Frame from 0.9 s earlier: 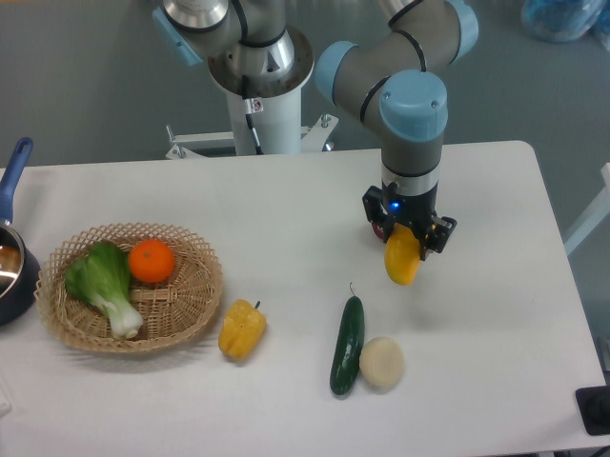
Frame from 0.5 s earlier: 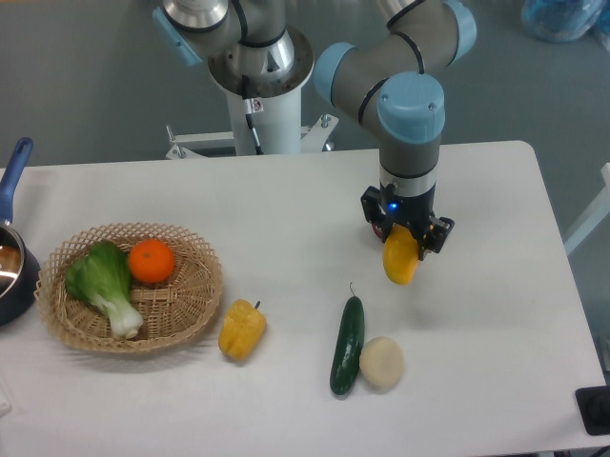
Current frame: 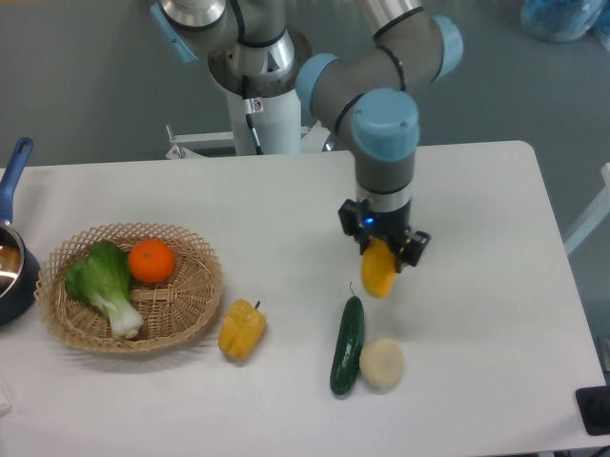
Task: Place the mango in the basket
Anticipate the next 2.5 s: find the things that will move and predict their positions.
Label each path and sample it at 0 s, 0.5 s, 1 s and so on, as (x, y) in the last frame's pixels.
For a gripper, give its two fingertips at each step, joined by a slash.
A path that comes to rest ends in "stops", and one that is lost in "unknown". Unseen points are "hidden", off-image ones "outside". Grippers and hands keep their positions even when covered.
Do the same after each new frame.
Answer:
yellow mango: (379, 265) (295, 279) (204, 281) (194, 285) (183, 290) (177, 292)
gripper: (404, 266)/(382, 256) (310, 290)/(292, 278) (211, 296)/(195, 282) (196, 306)/(162, 279) (206, 304)/(165, 284) (338, 251)/(287, 241)

